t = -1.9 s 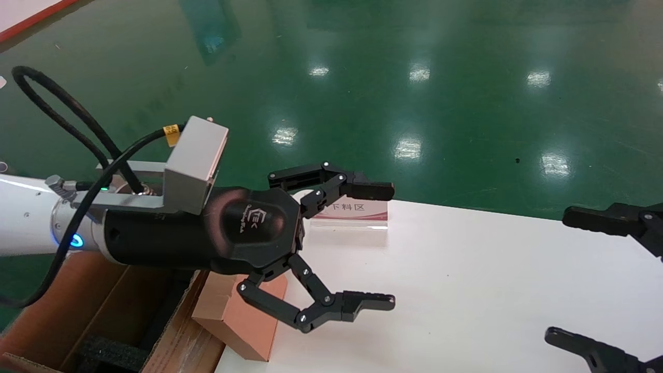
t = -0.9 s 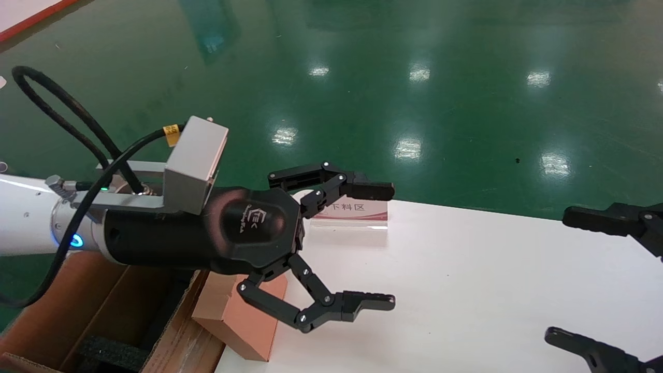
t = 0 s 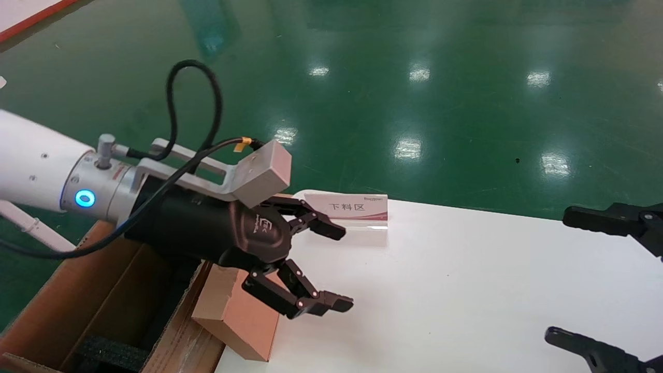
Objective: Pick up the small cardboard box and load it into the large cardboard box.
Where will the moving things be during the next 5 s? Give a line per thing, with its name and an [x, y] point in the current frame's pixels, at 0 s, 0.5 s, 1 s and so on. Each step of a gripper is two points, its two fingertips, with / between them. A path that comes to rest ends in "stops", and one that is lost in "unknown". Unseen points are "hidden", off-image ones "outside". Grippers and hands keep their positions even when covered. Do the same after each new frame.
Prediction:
small cardboard box: [242, 291] [242, 291] [242, 291] [242, 291] [242, 291] [242, 291] [242, 291] [242, 291] [242, 292] [242, 293] [246, 231]
robot's left gripper: [351, 311]/[351, 247] [325, 316]/[319, 264] [297, 324]/[289, 276] [255, 316]/[245, 271] [234, 317]/[219, 274] [238, 312]/[218, 274] [246, 308]/[225, 273] [254, 298]/[231, 265] [254, 297]/[232, 265] [253, 296]/[235, 269] [249, 277]/[239, 264]
robot's right gripper: [553, 340]/[565, 215] [553, 340]/[565, 215] [553, 340]/[565, 215] [553, 340]/[565, 215] [553, 340]/[565, 215] [553, 340]/[564, 215] [553, 340]/[564, 215] [553, 340]/[565, 215] [552, 338]/[564, 215] [542, 322]/[553, 223] [531, 291]/[537, 242]

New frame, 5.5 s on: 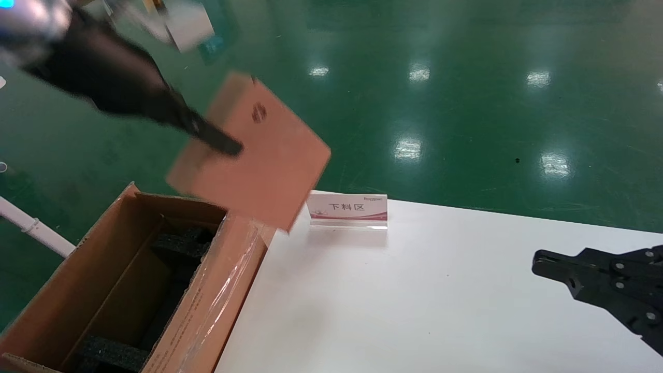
small cardboard box: [251, 153] [139, 147] [76, 211] [79, 257] [92, 266] [90, 270] [90, 264] [97, 270] [93, 282] [95, 289] [95, 290]
robot's left gripper: [236, 168]/[228, 161] [143, 115]/[134, 106] [76, 206]/[68, 198] [82, 242]/[73, 236] [101, 255]/[92, 249] [99, 262]/[90, 256] [97, 255]/[89, 249] [102, 259]/[93, 254] [100, 270]/[92, 266] [99, 280]/[92, 276] [100, 282]/[93, 278]
robot's right gripper: [529, 271]/[531, 258] [529, 267]/[530, 261] [529, 267]/[530, 261] [529, 275]/[532, 255] [533, 299]/[541, 236] [546, 329]/[557, 219] [553, 339]/[564, 215] stops

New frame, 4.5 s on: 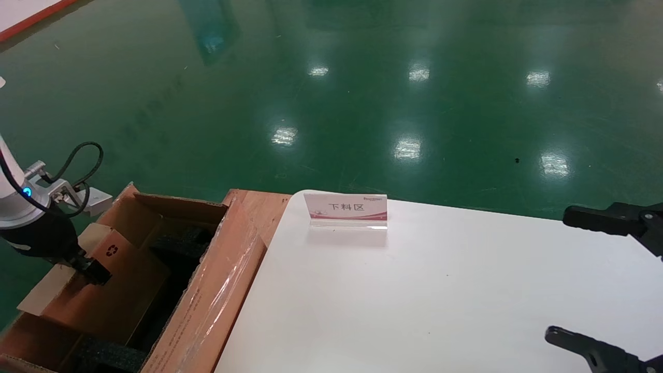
small cardboard box: [95, 289] [95, 290] [124, 298] [152, 307] stops
robot's left gripper: [99, 280]/[92, 276] [100, 282]/[93, 278] [102, 284]/[89, 275] [136, 261]/[114, 245] [198, 205]/[176, 184] [264, 220]/[247, 195] [348, 262]/[336, 227] [402, 289]/[396, 234] [406, 300]/[406, 219] [388, 305]/[391, 210] [387, 304]/[389, 209]

